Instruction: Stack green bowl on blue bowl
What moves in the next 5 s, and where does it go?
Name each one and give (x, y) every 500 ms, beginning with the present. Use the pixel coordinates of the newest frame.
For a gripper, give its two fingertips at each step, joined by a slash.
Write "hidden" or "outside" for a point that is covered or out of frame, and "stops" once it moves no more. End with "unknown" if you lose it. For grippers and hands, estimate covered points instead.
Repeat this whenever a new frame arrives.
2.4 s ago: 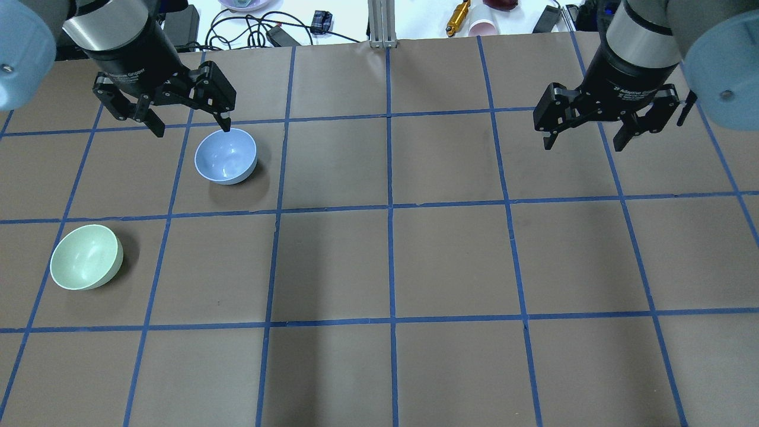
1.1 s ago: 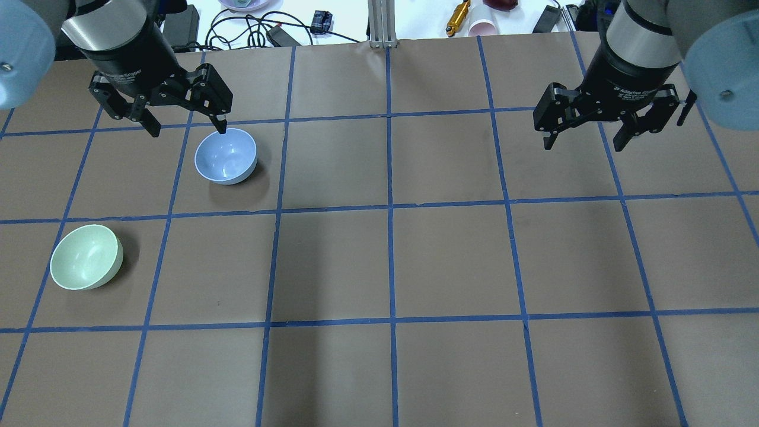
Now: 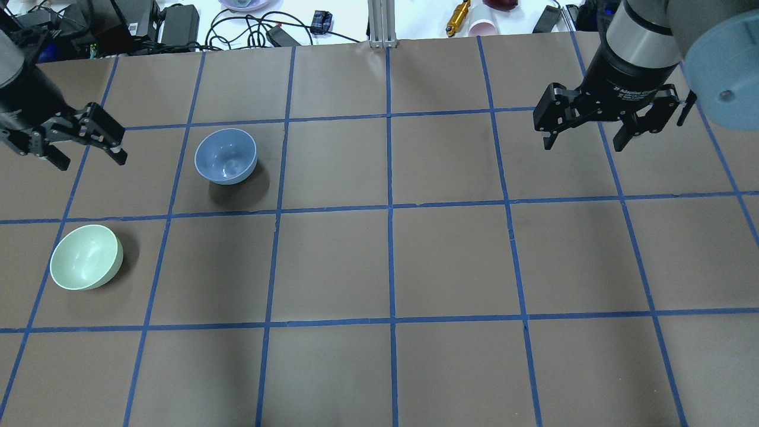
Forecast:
robot's left gripper: (60, 174)/(112, 169) (26, 207)/(71, 204) (22, 232)/(59, 230) (30, 251)/(65, 248) (48, 263)/(81, 259) (58, 269)/(89, 265) (66, 271)/(91, 268) (77, 270)/(84, 269) (75, 268)/(80, 267) (73, 265)/(78, 265) (67, 259)/(71, 258)

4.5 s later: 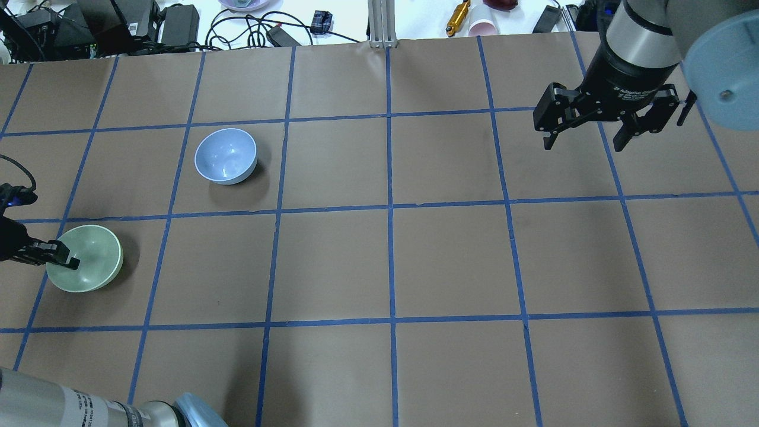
green bowl: (84, 259) (80, 252) (91, 220) (103, 185) (137, 158) (177, 136) (202, 126) (208, 130) (212, 134) (218, 143) (223, 151)
robot's left gripper: (73, 265)/(78, 265) (68, 259)/(71, 259) (62, 239)/(65, 239) (83, 197)/(87, 196) (129, 172)/(133, 171) (166, 153)/(169, 152) (191, 142)/(194, 141) (198, 149)/(201, 147) (199, 150)/(203, 148) (195, 151)/(207, 144) (178, 141)/(205, 127)

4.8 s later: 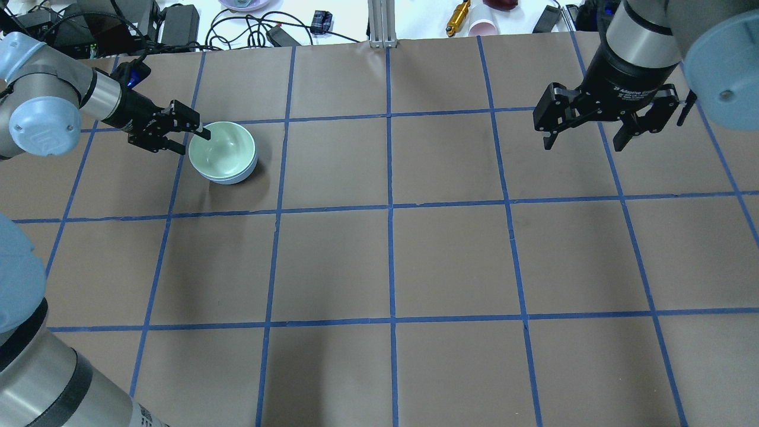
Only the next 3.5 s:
robot's left gripper: (186, 149)/(209, 135) (175, 132)/(208, 121) (171, 121)/(219, 116) (154, 121)/(212, 120) (142, 128)/(204, 127) stops

